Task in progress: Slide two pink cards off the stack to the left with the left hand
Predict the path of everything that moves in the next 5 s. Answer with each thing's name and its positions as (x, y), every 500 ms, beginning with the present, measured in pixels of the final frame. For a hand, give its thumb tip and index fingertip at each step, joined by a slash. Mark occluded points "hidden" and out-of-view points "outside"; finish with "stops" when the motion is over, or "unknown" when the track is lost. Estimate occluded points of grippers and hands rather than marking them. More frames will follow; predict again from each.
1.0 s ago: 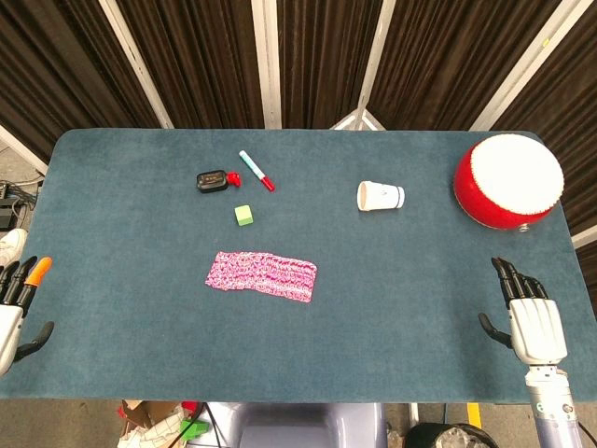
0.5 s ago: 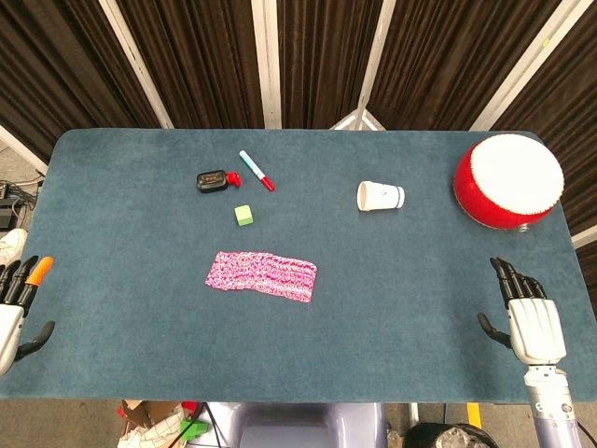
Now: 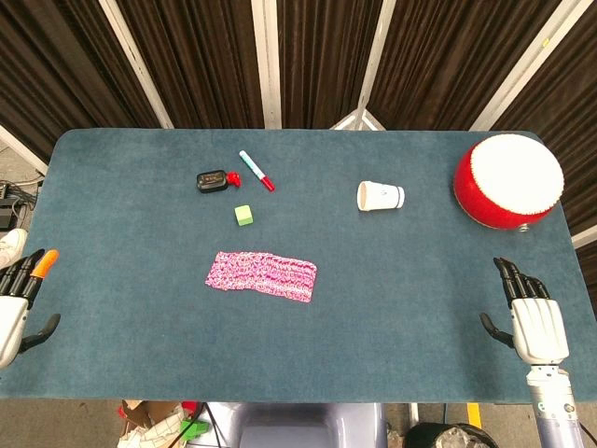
pink patterned card: (223, 271) (223, 271) (223, 271) (223, 271) (223, 271) (221, 271) (187, 270) (157, 271) stops
left robot hand: (58, 315)/(55, 251) (94, 288)/(114, 240) (136, 279)/(159, 243) (177, 282)/(197, 253) (195, 290)/(213, 265) (193, 294)/(213, 270) (163, 296)/(180, 268) (139, 297)/(154, 268) (157, 288)/(176, 258) (194, 286)/(215, 257) (205, 289)/(225, 262)

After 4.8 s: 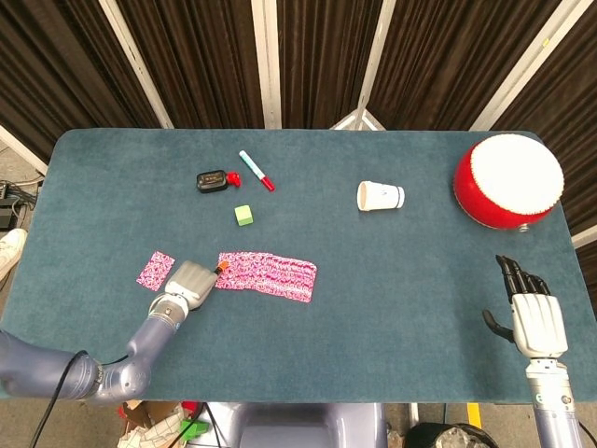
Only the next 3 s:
pink patterned card: (228, 271) (225, 266) (211, 249) (198, 235) stops
left robot hand: (207, 289)/(227, 263) (202, 287)/(222, 260) (192, 272)/(207, 244) (186, 256)/(196, 230) (185, 245)/(192, 217) (166, 257)/(180, 216) (107, 291)/(127, 230)

